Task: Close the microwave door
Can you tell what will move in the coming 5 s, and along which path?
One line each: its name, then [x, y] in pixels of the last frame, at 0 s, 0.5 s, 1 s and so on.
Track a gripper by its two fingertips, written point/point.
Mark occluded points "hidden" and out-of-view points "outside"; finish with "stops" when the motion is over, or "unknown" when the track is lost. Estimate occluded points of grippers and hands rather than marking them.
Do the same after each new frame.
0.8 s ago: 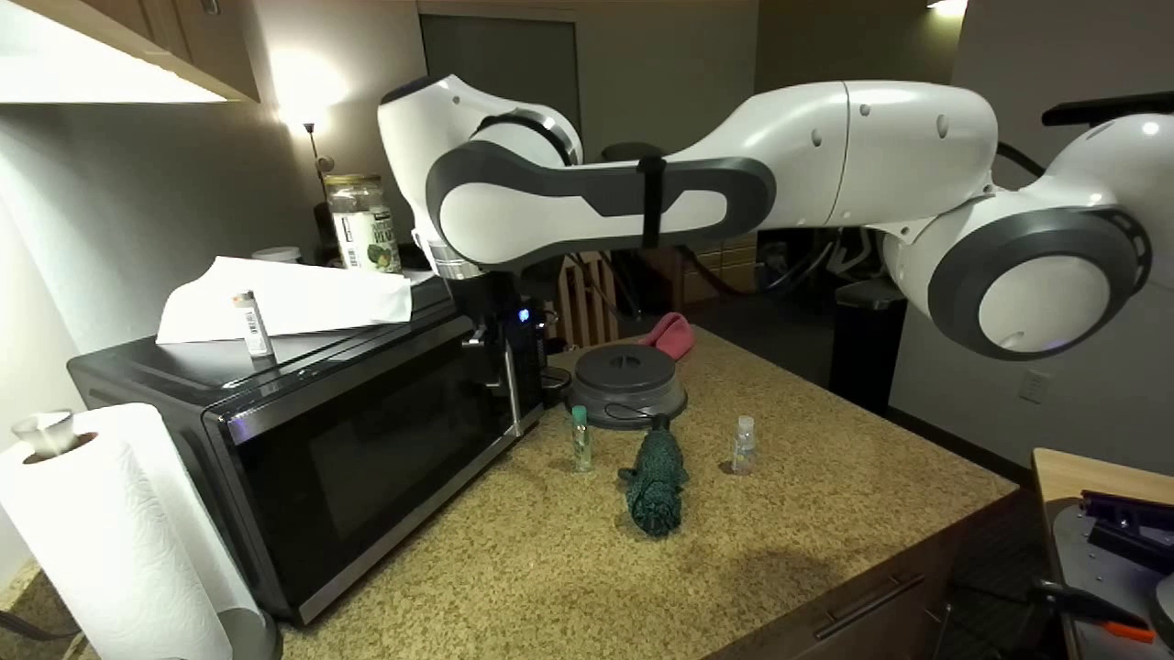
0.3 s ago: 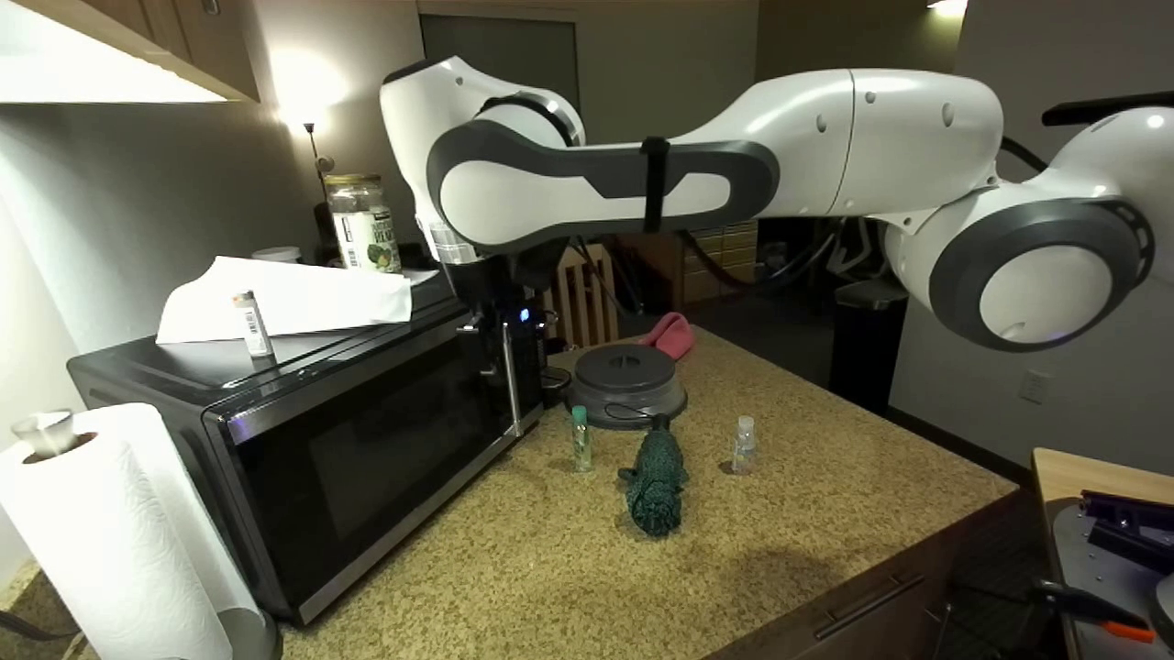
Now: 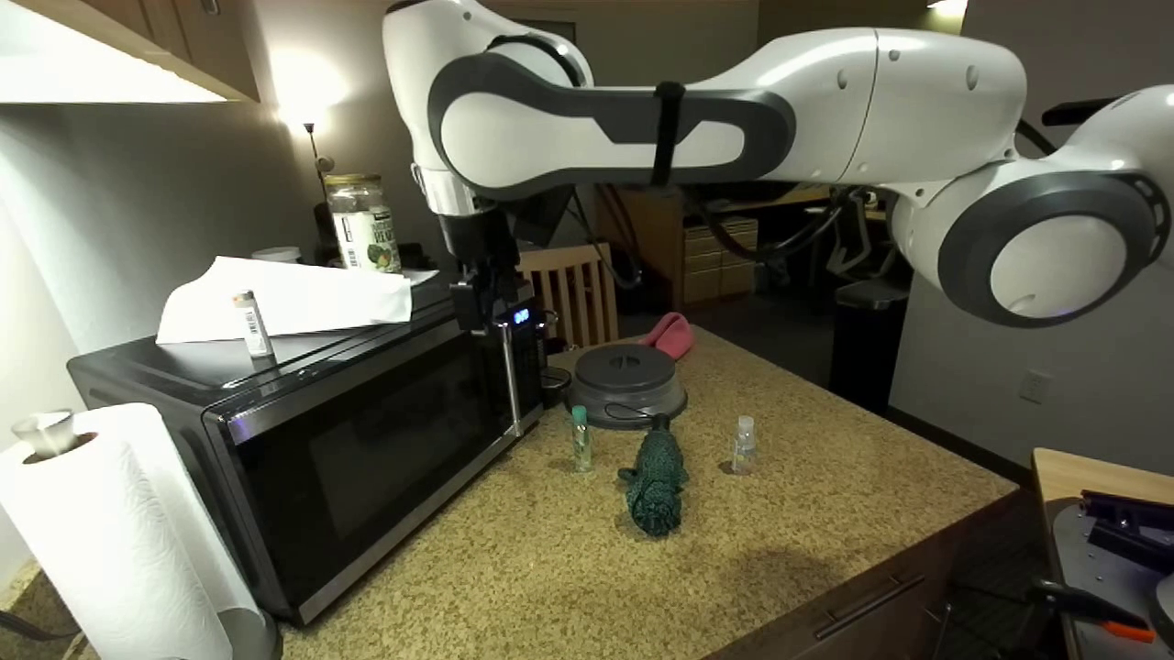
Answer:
black two-finger gripper: [479, 341]/[508, 321] [479, 341]/[508, 321] [479, 341]/[508, 321] [466, 336]/[498, 313] [453, 330]/[488, 306] [470, 331]/[503, 303] [486, 332]/[517, 299] [492, 330]/[528, 288] [488, 312]/[545, 262] [478, 276]/[556, 225] [475, 264]/[556, 214]

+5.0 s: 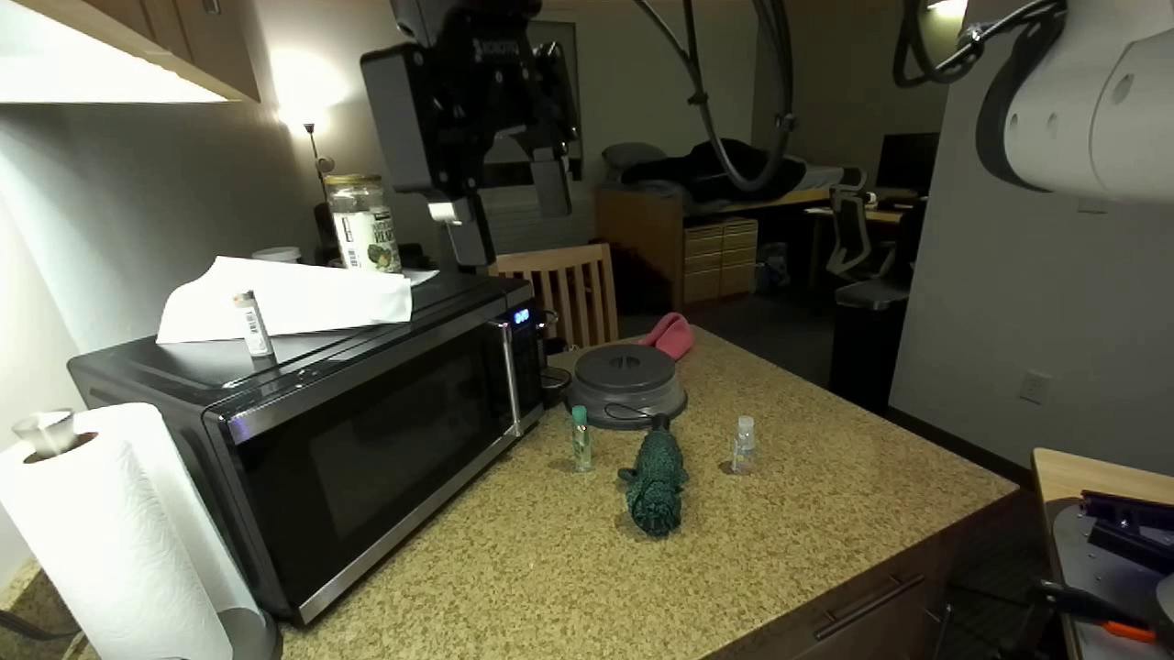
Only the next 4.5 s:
black two-finger gripper: [475, 264]/[556, 214] [476, 263]/[557, 214] [490, 249]/[569, 202] [653, 117]/[728, 83] [794, 78]/[857, 34] [779, 188]/[839, 117] [733, 307]/[789, 224] [751, 377]/[776, 274] [722, 408]/[748, 300] [657, 392]/[737, 323]

